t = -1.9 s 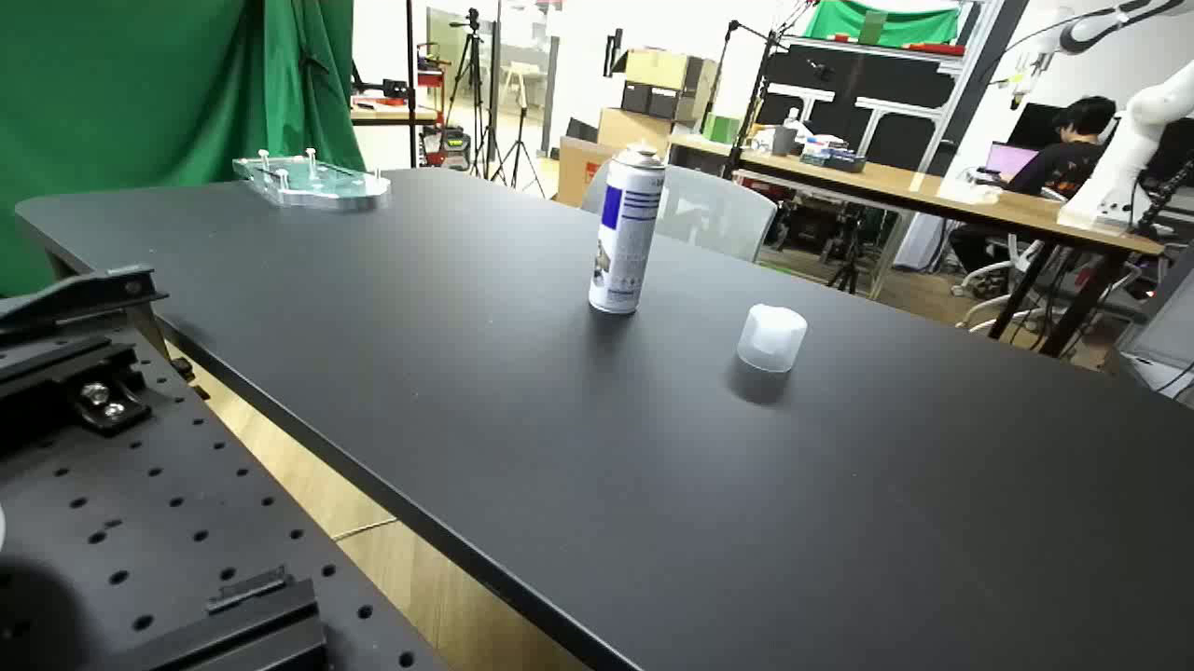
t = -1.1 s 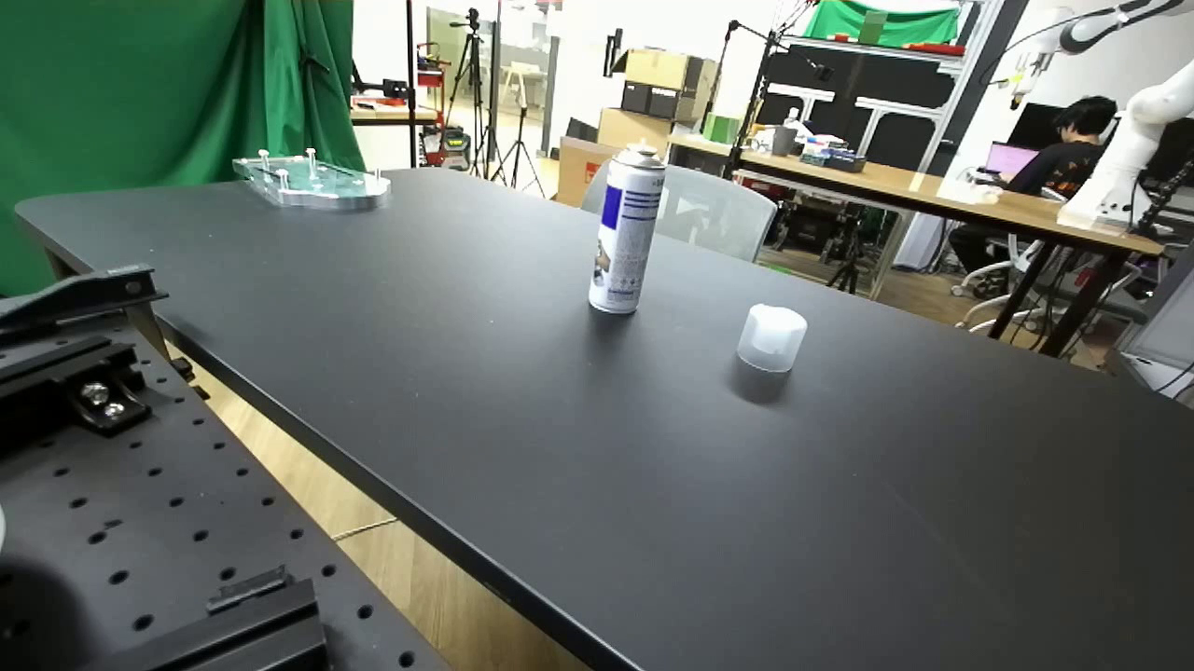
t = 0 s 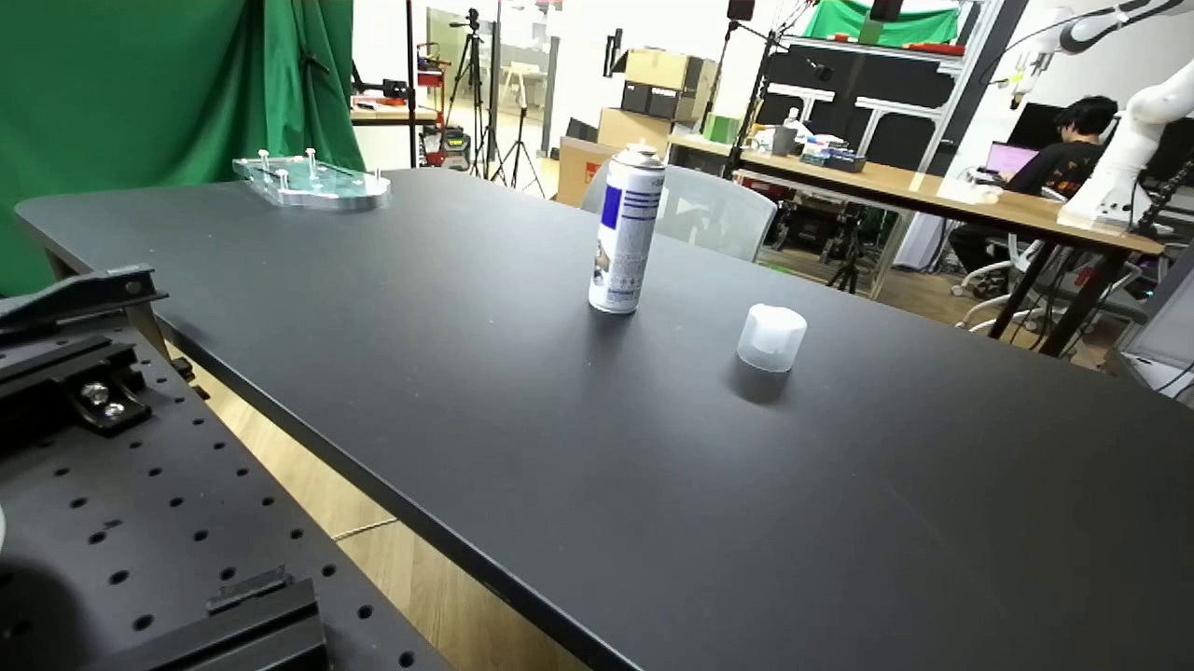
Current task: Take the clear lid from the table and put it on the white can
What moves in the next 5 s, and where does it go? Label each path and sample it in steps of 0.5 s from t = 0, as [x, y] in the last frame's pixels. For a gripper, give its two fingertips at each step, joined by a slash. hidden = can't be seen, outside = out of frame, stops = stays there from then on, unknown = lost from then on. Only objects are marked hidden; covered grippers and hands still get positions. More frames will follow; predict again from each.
clear plastic lid: [772, 339] [772, 339] [772, 339] [772, 339] [772, 339] [772, 339] [772, 339] [773, 340] [777, 329] [766, 272] [738, 174]
gripper: [880, 19]/[746, 21] [886, 44]/[758, 40] [901, 191]/[795, 167] [854, 274]/[776, 239] [824, 310]/[764, 273] [822, 325]/[770, 288] [812, 336]/[764, 300] [807, 345]/[762, 310] [798, 343]/[767, 318] [813, 270]/[778, 250] [810, 130]/[767, 122]

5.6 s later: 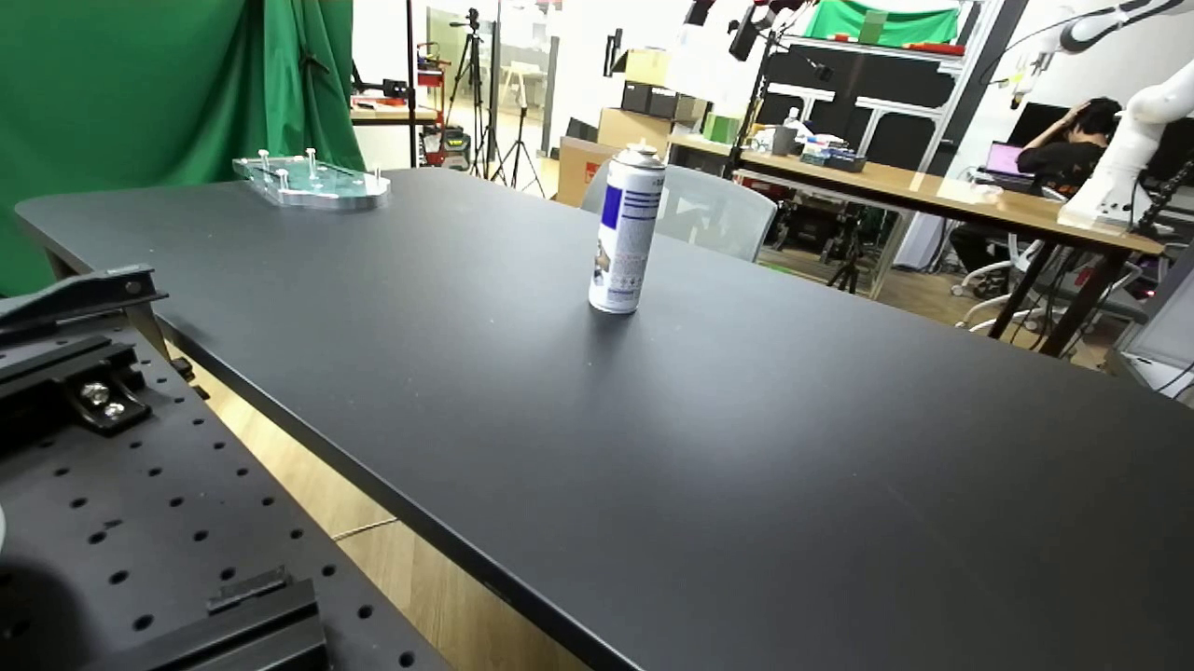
clear plastic lid: [703, 58] [691, 84] [668, 119] [673, 104] [669, 96] [661, 96] [650, 109] [648, 120] [650, 132] stops
gripper: [734, 61]/[686, 52] [724, 87]/[675, 78] [699, 117]/[649, 108] [702, 101]/[651, 97] [706, 77]/[653, 74] [693, 91]/[640, 87] [678, 104]/[626, 98] [678, 115]/[626, 108] [682, 127]/[631, 119] stops

